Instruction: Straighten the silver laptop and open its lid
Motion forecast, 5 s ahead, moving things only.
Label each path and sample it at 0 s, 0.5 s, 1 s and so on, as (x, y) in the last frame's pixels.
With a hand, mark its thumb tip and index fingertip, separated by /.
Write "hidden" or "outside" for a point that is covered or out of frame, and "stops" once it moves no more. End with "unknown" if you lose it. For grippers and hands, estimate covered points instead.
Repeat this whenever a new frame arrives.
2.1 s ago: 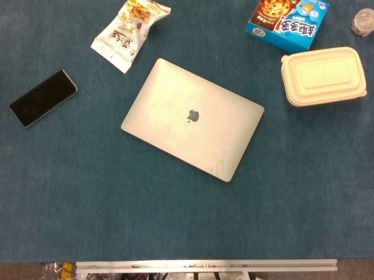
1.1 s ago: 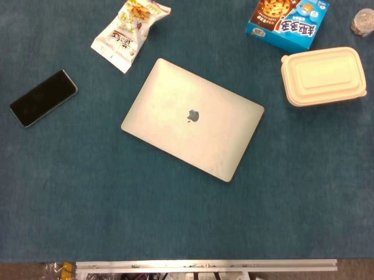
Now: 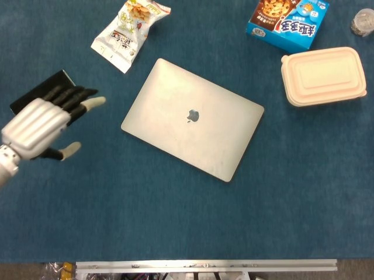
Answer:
silver laptop: (193, 120) (193, 120) (193, 120) (193, 120) (193, 120) (193, 120) (193, 120) (193, 120) (192, 121) (187, 124) (185, 125)
left robot hand: (79, 144)/(104, 100) (110, 129)/(131, 88) (137, 117)/(154, 78) (163, 111)/(176, 74) (176, 104)/(188, 69) (178, 99)/(188, 65) (177, 96)/(186, 62) (177, 95)/(185, 62) (176, 96)/(183, 64) (165, 100)/(171, 68) (161, 99)/(167, 66)

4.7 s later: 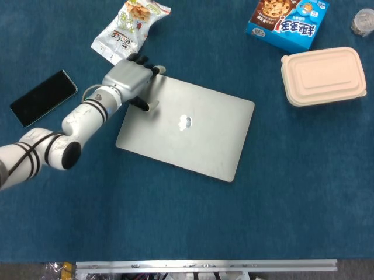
silver laptop: (185, 125) (185, 125) (185, 125) (182, 130) (180, 132) (179, 132) (178, 134) (177, 136) stops
left robot hand: (158, 102)/(164, 70) (164, 96)/(169, 63) (165, 97)/(170, 64) (158, 102)/(163, 69) (149, 104)/(154, 71) (152, 103)/(156, 70) (150, 108)/(154, 75) (143, 107)/(147, 73) (122, 90)/(123, 50) (77, 89)/(74, 40) (24, 115)/(20, 62)
right robot hand: outside outside outside outside outside outside outside outside (368, 132)/(371, 75) (358, 134)/(357, 78) (334, 140)/(329, 86)

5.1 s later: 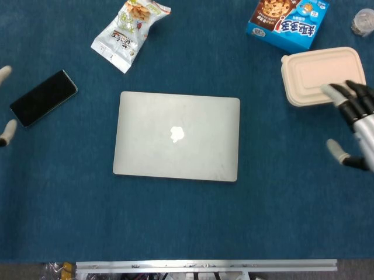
silver laptop: (177, 136) (177, 136) (177, 136) (177, 136) (177, 136) (177, 136) (177, 136) (177, 135) (176, 131) (175, 125) (175, 123)
right robot hand: (329, 141)/(323, 87) (261, 165)/(242, 114) (212, 184)/(181, 140) (191, 187)/(158, 148) (179, 187)/(145, 151) (170, 184)/(137, 149) (172, 180)/(140, 145) (172, 178)/(140, 146) (169, 173)/(138, 145) (168, 164)/(136, 136) (167, 160)/(137, 132)

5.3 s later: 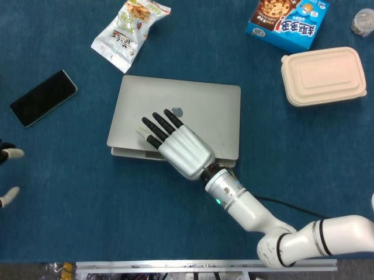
silver laptop: (175, 121) (175, 119) (176, 116) (177, 114) (177, 113) (176, 113) (177, 113) (178, 113) (181, 112) (183, 111) (183, 105)
left robot hand: (18, 188)/(23, 153) (53, 200)/(65, 160) (80, 205)/(97, 163) (95, 201)/(113, 161) (108, 198)/(126, 159) (120, 194)/(138, 157) (122, 190)/(139, 154) (122, 190)/(138, 155) (122, 191)/(138, 156) (121, 192)/(137, 157) (120, 193)/(136, 157)
right robot hand: (167, 157)/(137, 129) (166, 154)/(137, 125) (167, 148)/(137, 119) (169, 141)/(138, 112) (168, 136)/(138, 106) (168, 135)/(137, 105) (169, 135)/(138, 105) (175, 125)/(146, 93) (186, 106)/(158, 71) (198, 80)/(171, 44) (207, 59)/(183, 23)

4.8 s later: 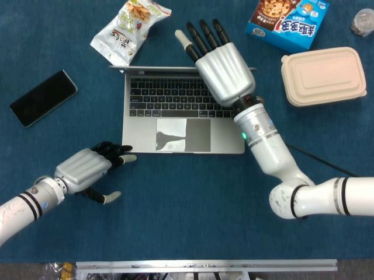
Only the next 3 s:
silver laptop: (183, 110) (183, 99) (183, 89) stops
left robot hand: (120, 193)/(136, 157) (120, 193)/(136, 157) (120, 192)/(135, 156) (112, 182)/(126, 145) (68, 157)/(78, 112) (18, 143)/(20, 93) (1, 144)/(0, 93)
right robot hand: (203, 68)/(177, 32) (214, 45)/(192, 8) (231, 28)/(216, 0) (242, 27)/(229, 0) (297, 40)/(287, 0) (363, 55)/(358, 0) outside

